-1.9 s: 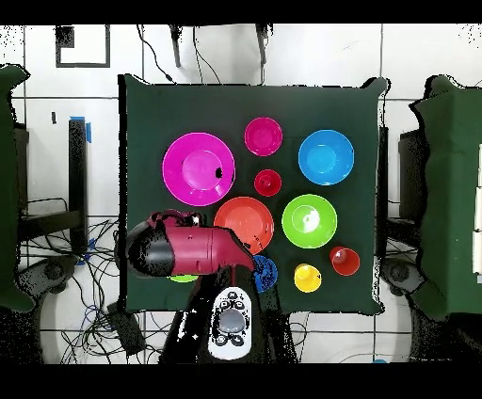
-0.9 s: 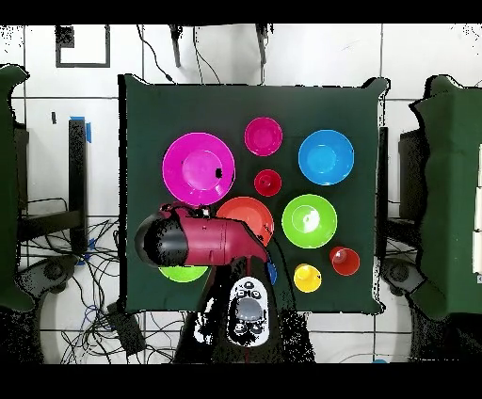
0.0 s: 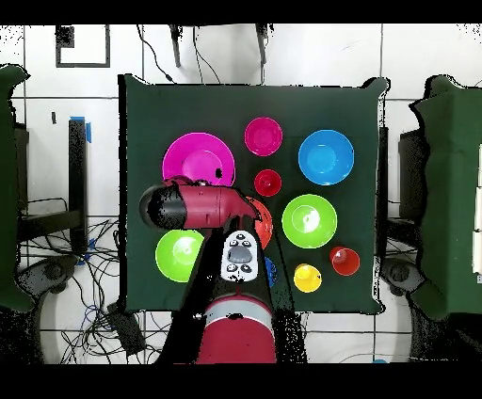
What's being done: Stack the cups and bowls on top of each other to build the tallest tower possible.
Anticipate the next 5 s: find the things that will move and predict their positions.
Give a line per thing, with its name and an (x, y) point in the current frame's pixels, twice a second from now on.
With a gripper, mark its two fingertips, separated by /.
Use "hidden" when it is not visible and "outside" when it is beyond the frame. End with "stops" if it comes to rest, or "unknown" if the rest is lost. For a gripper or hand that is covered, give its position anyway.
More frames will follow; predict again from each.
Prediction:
gripper: (185, 181)/(200, 181) (203, 167)/(218, 168) (224, 160)/(239, 161) (230, 153)/(244, 154) (235, 152)/(250, 152) (241, 153)/(255, 154) (241, 164)/(255, 165) (243, 173)/(258, 173) (251, 178)/(265, 178) (255, 187)/(269, 187) (257, 196)/(271, 196)

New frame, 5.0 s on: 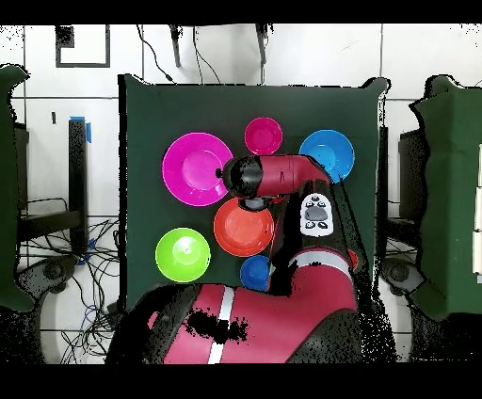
small crimson cup: (272, 190) (273, 195) (271, 193) (265, 192) (253, 189) (238, 184) (226, 181) (218, 179) (214, 182) (210, 184) (197, 187)
gripper: (257, 196)/(271, 196) (255, 198)/(268, 198) (259, 191)/(259, 191) (250, 189)/(250, 189) (241, 190)/(241, 190) (230, 184)/(230, 184) (217, 182)/(217, 182) (205, 180)/(205, 180) (201, 182)/(201, 182) (199, 186)/(199, 186) (187, 189)/(187, 189)

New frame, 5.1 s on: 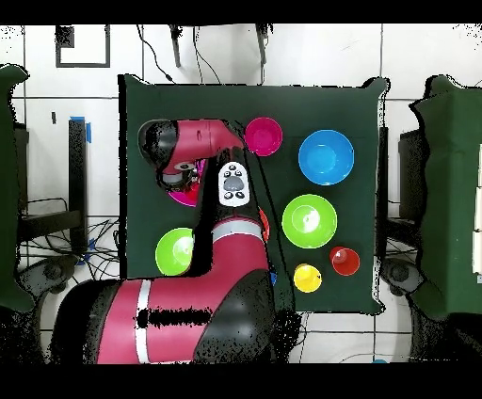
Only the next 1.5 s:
small crimson cup: (194, 187) (183, 187) hidden hidden

